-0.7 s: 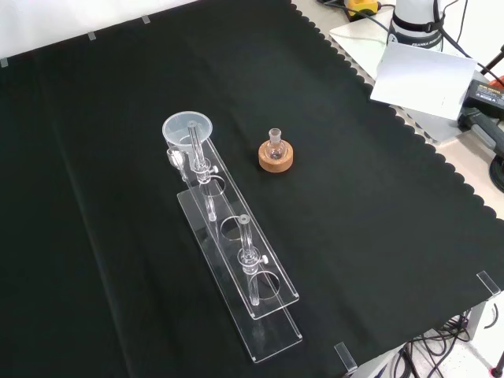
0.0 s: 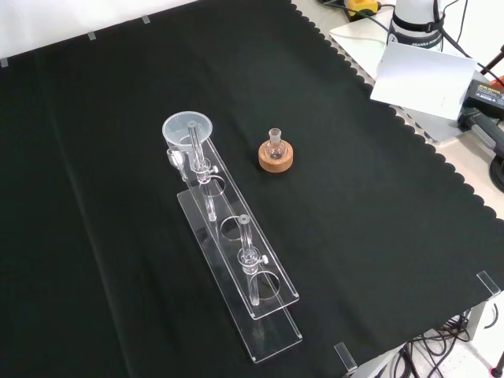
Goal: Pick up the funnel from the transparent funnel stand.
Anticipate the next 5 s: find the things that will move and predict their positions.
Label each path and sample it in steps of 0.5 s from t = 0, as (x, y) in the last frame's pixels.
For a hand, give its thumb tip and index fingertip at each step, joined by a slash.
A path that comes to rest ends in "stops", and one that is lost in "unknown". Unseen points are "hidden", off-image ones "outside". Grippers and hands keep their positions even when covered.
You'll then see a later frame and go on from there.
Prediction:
white five-fingered robot hand: outside outside outside (219, 39)/(152, 27) (232, 62)/(161, 54) (234, 92)/(159, 90) (227, 113)/(147, 116) (229, 120)/(150, 126) (226, 129)/(150, 139) (225, 135)/(151, 148) (224, 134)/(152, 145)

